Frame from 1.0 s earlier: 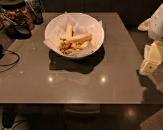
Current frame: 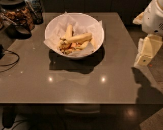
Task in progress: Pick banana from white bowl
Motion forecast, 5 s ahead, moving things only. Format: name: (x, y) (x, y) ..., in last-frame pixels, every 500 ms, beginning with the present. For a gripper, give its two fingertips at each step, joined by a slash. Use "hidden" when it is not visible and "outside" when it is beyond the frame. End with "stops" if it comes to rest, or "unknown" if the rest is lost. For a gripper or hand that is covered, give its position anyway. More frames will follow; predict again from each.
robot gripper: (138, 67)/(134, 22) (127, 54)/(121, 12) (116, 42)/(108, 2) (112, 41)/(104, 1) (102, 38)/(94, 8) (95, 38)/(88, 13) (90, 40)/(84, 17) (89, 42)/(83, 22) (86, 42)/(82, 27) (85, 42)/(81, 27) (84, 43)/(80, 28)

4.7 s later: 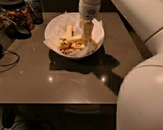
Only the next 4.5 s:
yellow banana: (78, 38) (78, 38) (78, 38) (78, 37) (78, 37) (79, 34) (79, 29) (79, 25) (76, 26) (72, 31)
robot gripper: (85, 42)/(81, 27) (84, 43)/(80, 29) (83, 43)/(80, 31) (82, 43)/(80, 32) (82, 42)/(80, 33) (82, 39)/(81, 32) (82, 34)/(81, 27) (82, 31)/(81, 24) (80, 32)/(79, 25) (76, 38)/(76, 30)

